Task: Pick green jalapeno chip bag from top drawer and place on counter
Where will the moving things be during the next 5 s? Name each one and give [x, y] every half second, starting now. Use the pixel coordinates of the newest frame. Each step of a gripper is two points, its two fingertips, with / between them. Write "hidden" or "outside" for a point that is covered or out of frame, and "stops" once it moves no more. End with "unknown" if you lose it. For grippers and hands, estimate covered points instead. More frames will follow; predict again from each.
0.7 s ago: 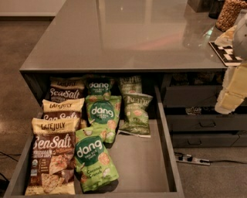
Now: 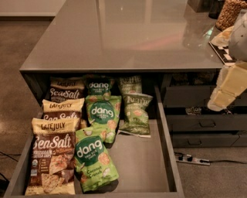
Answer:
robot gripper with yellow fingers: [212, 109]/[210, 105] [194, 108]/[191, 104] [175, 108]/[173, 104] [165, 106]/[163, 102] [150, 104]/[149, 101] [150, 103]/[149, 100] [142, 106]/[140, 103] [132, 110]/[131, 107] [129, 112]/[128, 109] [115, 119]/[114, 116] [111, 121]/[110, 118]

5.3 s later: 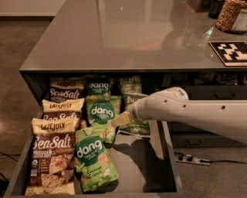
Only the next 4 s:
green Kettle jalapeno chip bag: [137, 115] [137, 115] [137, 115] [137, 114] [137, 114] [135, 110] [131, 103] [129, 101] [126, 98]
robot gripper with yellow fingers: [112, 125]/[111, 122] [115, 127]/[115, 122] [119, 126]/[123, 119] [124, 122]/[128, 116] [127, 119]/[131, 114] [127, 116]/[131, 110] [123, 108]/[129, 102] [120, 108]/[127, 101] [117, 108]/[126, 99]

